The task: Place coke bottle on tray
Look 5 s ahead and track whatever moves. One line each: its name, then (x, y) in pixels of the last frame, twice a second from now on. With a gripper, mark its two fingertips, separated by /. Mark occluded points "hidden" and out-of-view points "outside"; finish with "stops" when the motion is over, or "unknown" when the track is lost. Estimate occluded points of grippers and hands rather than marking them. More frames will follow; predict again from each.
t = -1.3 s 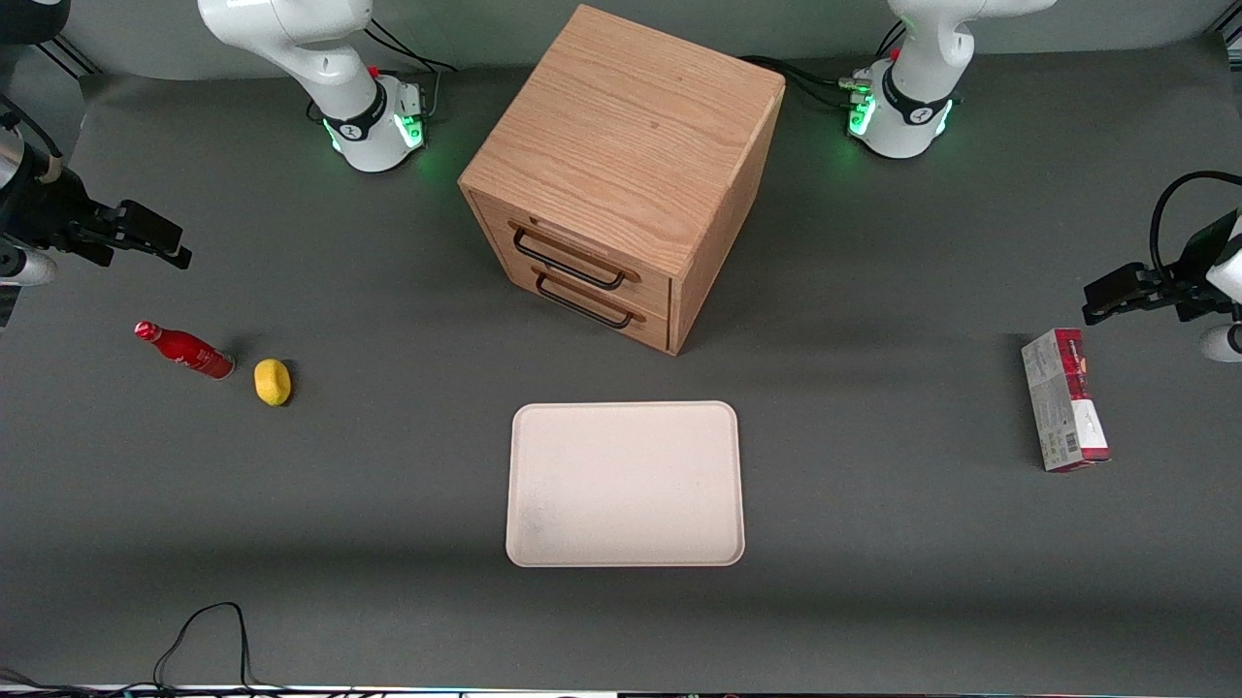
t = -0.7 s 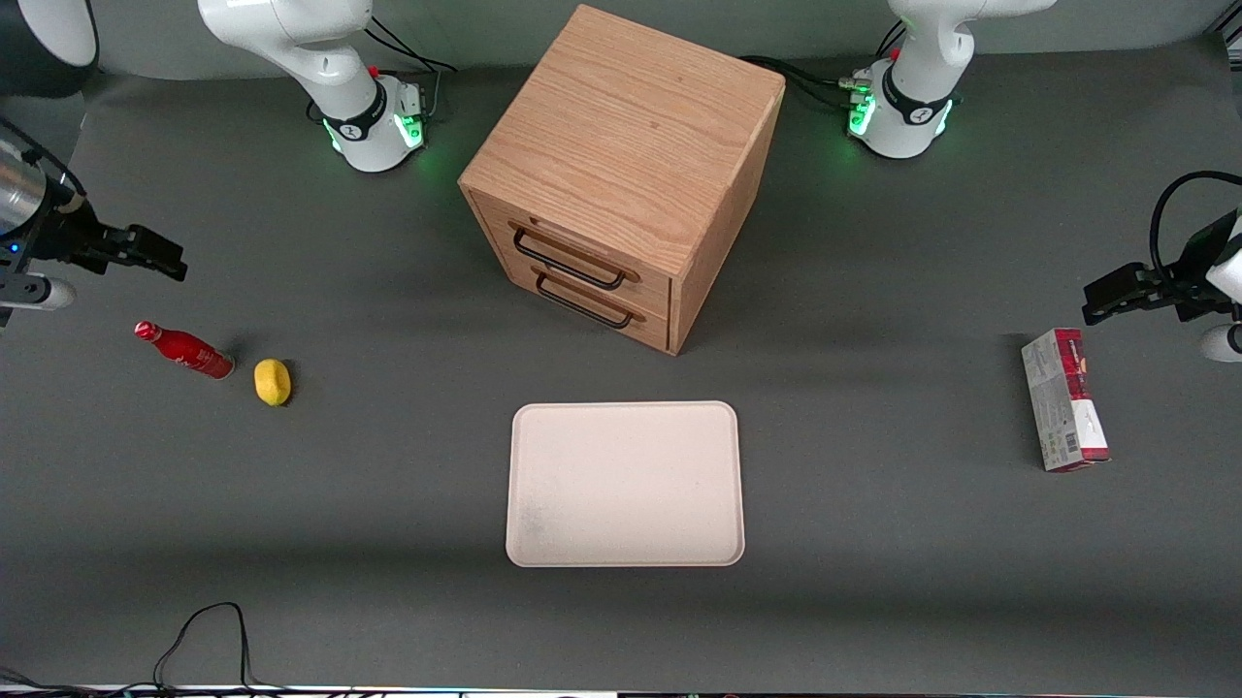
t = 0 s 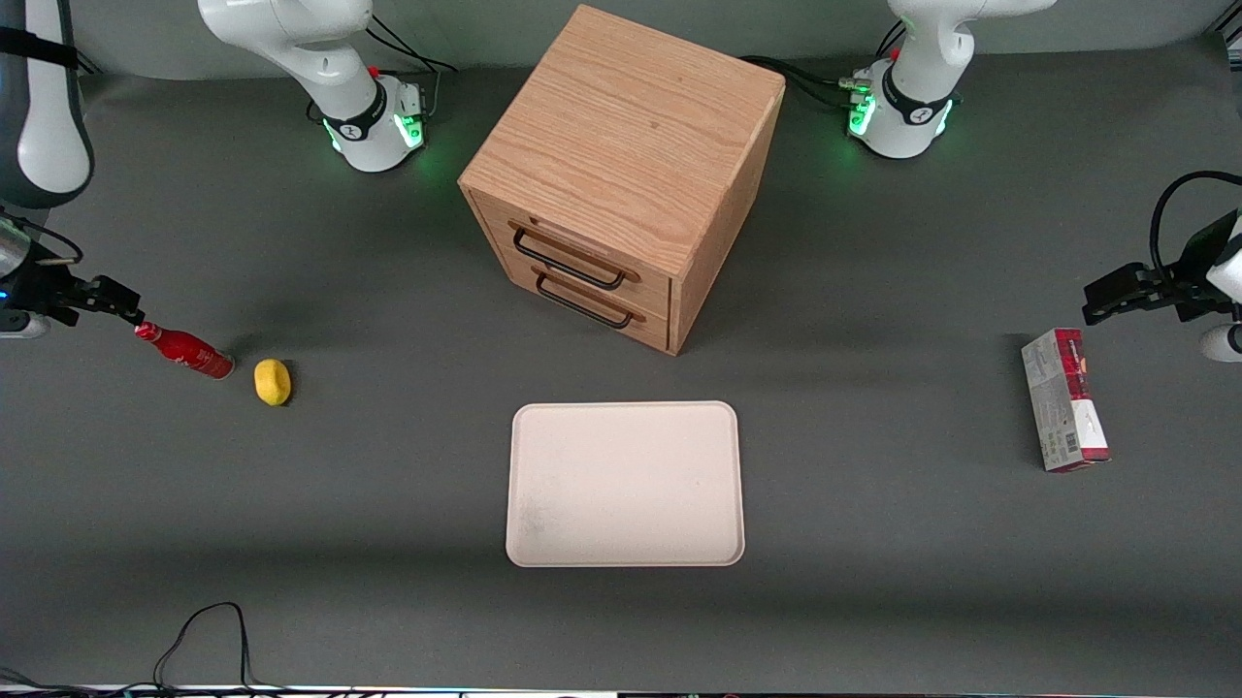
red coke bottle: (188, 351) (188, 351) (188, 351) (188, 351) (180, 355) (151, 364) (157, 378) (266, 396) (400, 427) (500, 481) (524, 513)
gripper: (81, 321)/(141, 321) (116, 339)/(168, 337) (137, 342)/(188, 341) (148, 342)/(190, 341) (159, 344)/(181, 344) (110, 358)/(134, 359) (79, 364)/(107, 367) (245, 376)/(275, 385) (379, 379)/(409, 389) (484, 468)/(509, 478) (498, 498)/(521, 508)

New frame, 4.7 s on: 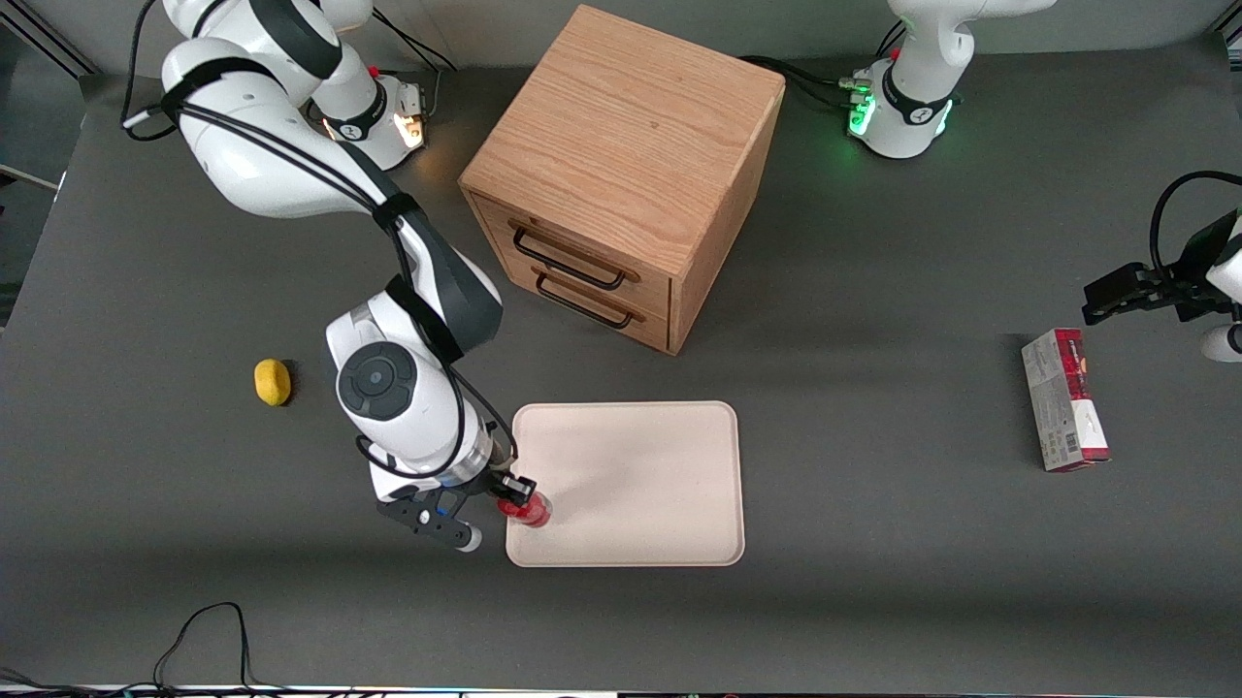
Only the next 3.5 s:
gripper: (495, 488)/(519, 498) (500, 501)/(523, 511) (494, 503)/(530, 517) (473, 498)/(528, 518) (347, 429)/(412, 438) (191, 309)/(262, 313) (133, 264)/(200, 266) (133, 268)/(200, 270)

